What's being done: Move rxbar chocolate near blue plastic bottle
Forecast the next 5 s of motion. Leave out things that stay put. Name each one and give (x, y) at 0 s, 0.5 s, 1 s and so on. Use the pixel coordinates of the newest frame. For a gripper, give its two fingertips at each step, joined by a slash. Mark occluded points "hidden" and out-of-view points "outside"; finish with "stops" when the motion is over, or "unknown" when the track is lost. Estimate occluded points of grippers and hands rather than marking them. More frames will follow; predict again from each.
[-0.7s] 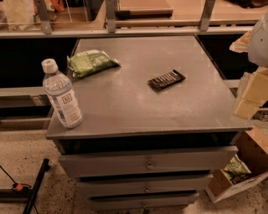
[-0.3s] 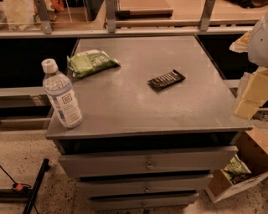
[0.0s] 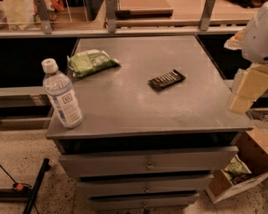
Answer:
robot gripper: (234, 119)/(230, 103) (215, 102)/(214, 81) (197, 94)/(197, 72) (181, 91)/(182, 69) (177, 91)/(179, 69) (174, 90)/(176, 70) (172, 88)/(174, 72) (171, 86)/(172, 74) (171, 84)/(172, 76) (171, 83)/(172, 75) (173, 81)/(174, 73)

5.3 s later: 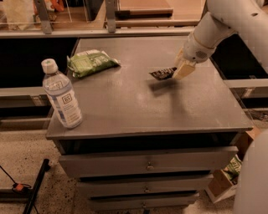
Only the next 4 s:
black chocolate RXBAR: (169, 73) (169, 73) (166, 78) (155, 83) (139, 86) (122, 92) (109, 96) (107, 97) (106, 96)
robot gripper: (175, 79)/(175, 70) (175, 78)/(176, 69) (173, 82)/(174, 72) (162, 87)/(164, 77) (148, 90)/(149, 79) (132, 96)/(133, 85) (119, 100)/(120, 89) (116, 101)/(118, 90) (114, 99)/(116, 88)

